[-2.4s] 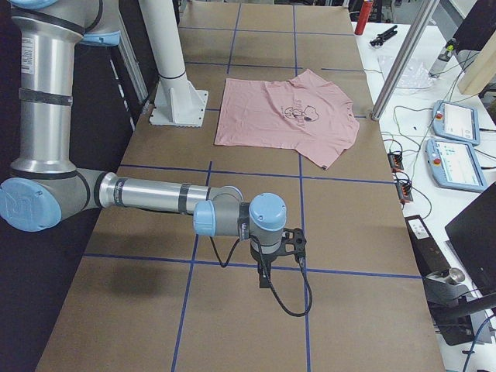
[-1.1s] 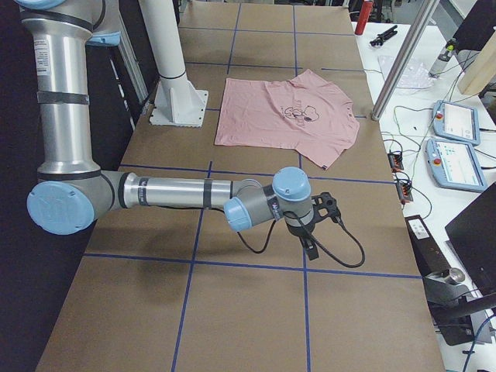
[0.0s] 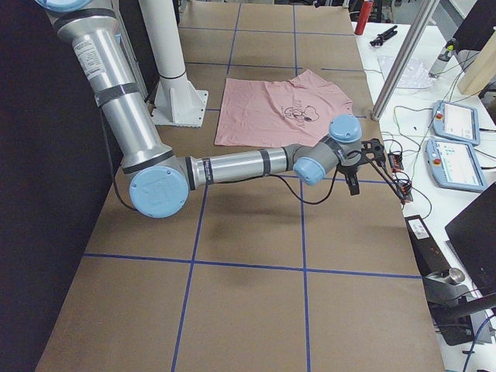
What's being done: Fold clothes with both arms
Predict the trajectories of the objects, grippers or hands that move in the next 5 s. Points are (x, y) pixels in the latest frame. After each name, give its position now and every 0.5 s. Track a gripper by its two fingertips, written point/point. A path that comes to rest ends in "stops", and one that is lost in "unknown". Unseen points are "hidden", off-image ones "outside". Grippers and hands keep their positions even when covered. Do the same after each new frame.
robot's left gripper: (324, 4)/(317, 9) (322, 16)/(316, 20) stops
robot's right gripper: (347, 170)/(353, 191) (341, 151)/(343, 168) (332, 153)/(333, 164) (331, 157)/(332, 167) (329, 160)/(329, 170) (328, 161)/(328, 169) (327, 161)/(327, 169) (327, 165)/(327, 165) (329, 146)/(329, 146) (328, 118)/(328, 119) (326, 112)/(325, 117)

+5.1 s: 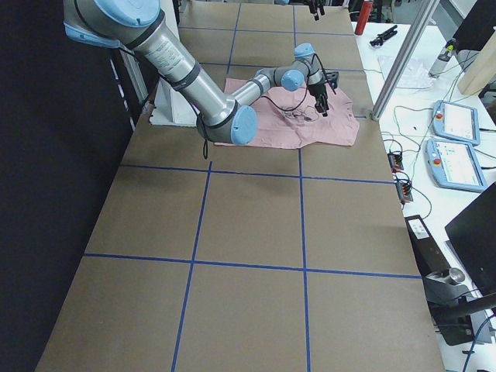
robot's left gripper: (322, 17)/(317, 22) (320, 27)/(316, 32) (315, 45)/(314, 50) (312, 61)/(313, 66) (310, 68)/(311, 72) (309, 70)/(309, 73) (308, 73)/(308, 74) (308, 72)/(308, 72) (313, 68)/(313, 68) (314, 73)/(314, 73) (315, 86)/(315, 87)
robot's right gripper: (327, 110)/(325, 116) (333, 102)/(333, 115) (343, 124)/(348, 140) (342, 133)/(349, 150) (342, 134)/(349, 151) stops

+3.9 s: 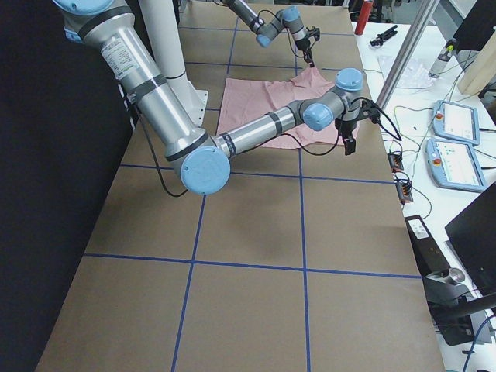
robot's left gripper: (312, 68)/(312, 68) (314, 71)/(314, 71) (315, 85)/(315, 86) (313, 83)/(313, 88) (297, 67)/(295, 75) (269, 62)/(265, 67) (243, 72)/(243, 76) (234, 77)/(234, 81) (232, 78)/(233, 83) (230, 79)/(230, 83) (228, 79)/(228, 84)
robot's right gripper: (340, 136)/(347, 154) (341, 136)/(348, 154) (340, 137)/(347, 154) (337, 130)/(343, 148) (300, 112)/(301, 129) (252, 110)/(248, 126) (233, 115)/(226, 129) stops

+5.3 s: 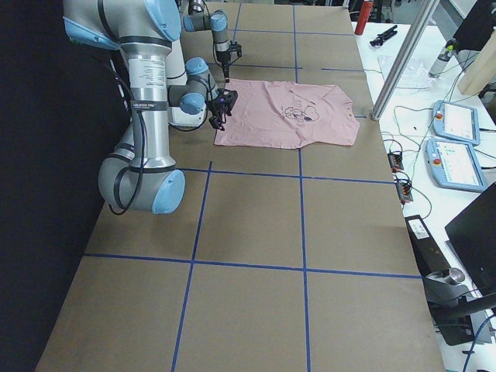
pink T-shirt: (288, 113) (288, 113) (288, 113) (288, 113) (288, 113) (288, 113) (288, 113) (288, 113) (287, 113) (279, 110) (272, 107)
robot's left gripper: (228, 80)/(228, 84) (228, 81)/(228, 84) (228, 82)/(228, 83) (228, 82)/(228, 82) (227, 82)/(227, 83) (227, 82)/(227, 83) (227, 82)/(227, 82) (227, 82)/(227, 82) (227, 82)/(227, 82) (224, 77)/(224, 77) (215, 46)/(215, 46)
robot's right gripper: (230, 117)/(224, 130) (230, 117)/(223, 131) (230, 117)/(223, 130) (227, 121)/(220, 134) (221, 132)/(215, 142) (218, 135)/(213, 144) (218, 137)/(213, 146) (220, 138)/(215, 146) (222, 141)/(221, 142) (224, 132)/(224, 132) (216, 99)/(216, 100)

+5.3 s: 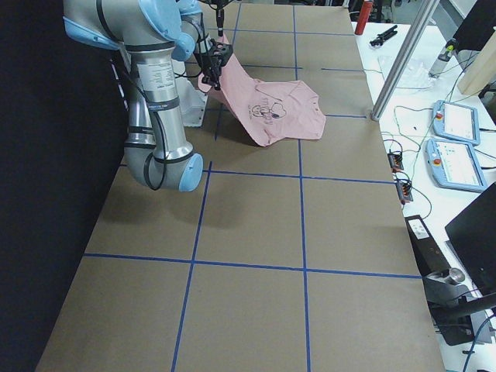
pink T-shirt: (267, 105) (274, 107) (280, 108) (285, 110) (289, 111) stops
robot's left gripper: (222, 38)/(222, 39) (257, 49)/(257, 49) (286, 56)/(286, 57) (310, 69)/(310, 69) (312, 67)/(311, 74) (303, 59)/(301, 67) (274, 63)/(273, 69) (260, 77)/(260, 80) (258, 79)/(258, 83) stops
robot's right gripper: (220, 90)/(220, 90) (257, 101)/(257, 101) (291, 113)/(291, 114) (318, 133)/(318, 134) (325, 135)/(322, 145) (320, 127)/(319, 141) stops

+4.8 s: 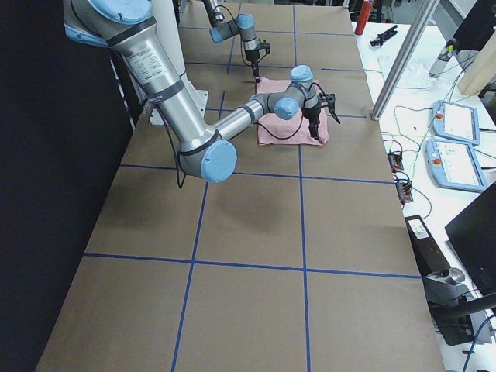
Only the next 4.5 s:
pink T-shirt: (291, 112) (291, 111) (295, 108) (305, 100) (312, 95) stops
robot's left gripper: (258, 81)/(258, 84) (258, 83)/(258, 83) (267, 77)/(267, 77) (297, 63)/(297, 63) (328, 61)/(328, 61) (335, 57)/(335, 60) (337, 40)/(333, 49) stops
robot's right gripper: (317, 125)/(317, 139) (318, 125)/(317, 139) (317, 118)/(317, 131) (313, 110)/(315, 124) (312, 109)/(315, 123) (311, 110)/(315, 124) (312, 102)/(314, 114) (306, 98)/(304, 110) (299, 103)/(295, 113) (295, 107)/(292, 115)

